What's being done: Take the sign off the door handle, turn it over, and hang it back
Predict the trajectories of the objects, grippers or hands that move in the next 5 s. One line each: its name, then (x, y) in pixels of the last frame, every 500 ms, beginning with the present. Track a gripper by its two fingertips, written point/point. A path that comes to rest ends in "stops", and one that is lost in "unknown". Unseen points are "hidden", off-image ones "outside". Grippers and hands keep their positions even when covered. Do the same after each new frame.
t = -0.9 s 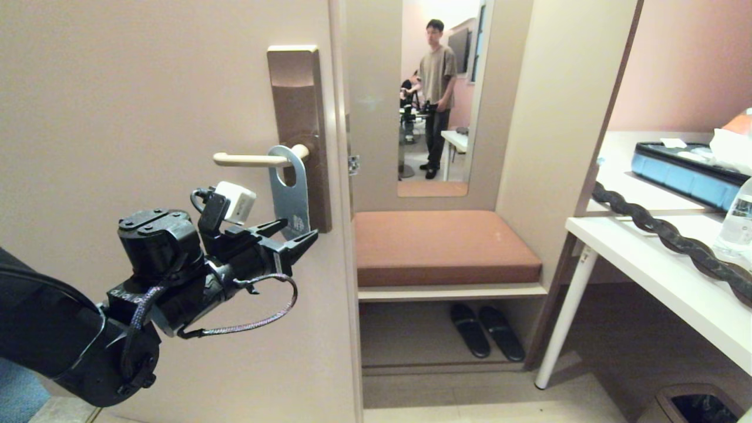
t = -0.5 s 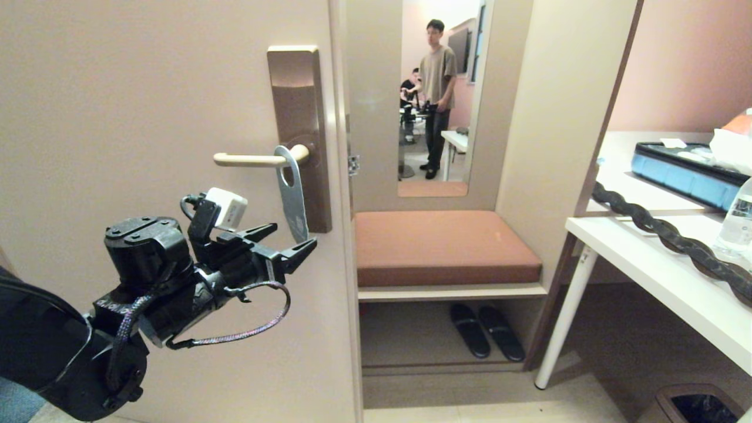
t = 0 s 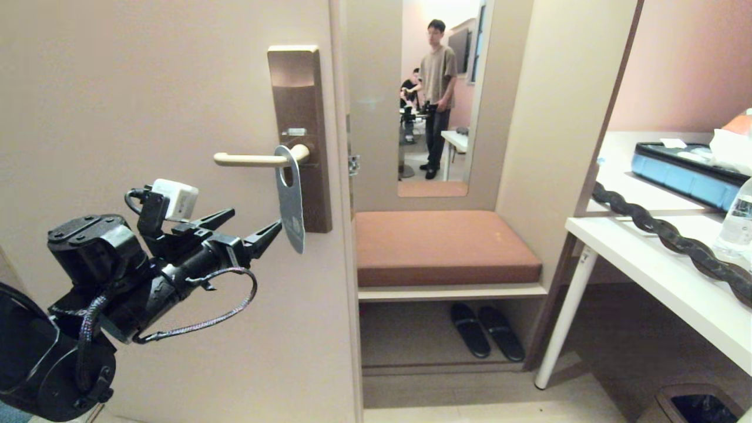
robot's left gripper: (233, 213)/(280, 224) (247, 218)/(264, 222) (264, 208)/(265, 208) (298, 207)/(299, 207) (315, 193)/(316, 193) (318, 195)/(319, 195) (316, 196)/(317, 196) (303, 206)/(304, 206) (275, 207)/(276, 207) (199, 228)/(201, 228) (120, 289)/(122, 290)

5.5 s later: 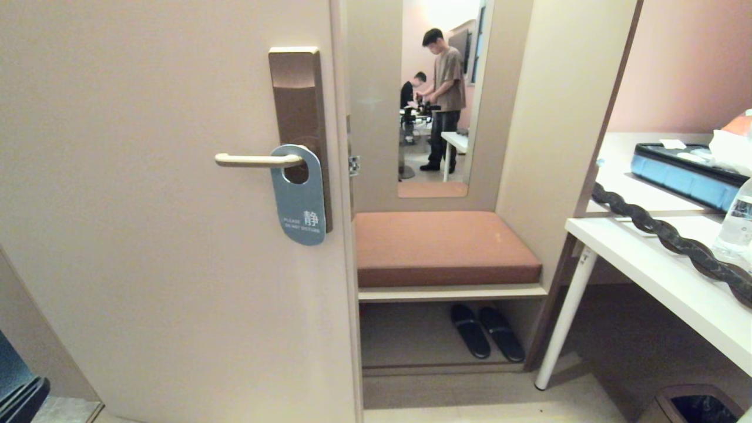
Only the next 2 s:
robot's left gripper: (42, 384)/(44, 384) outside outside stops

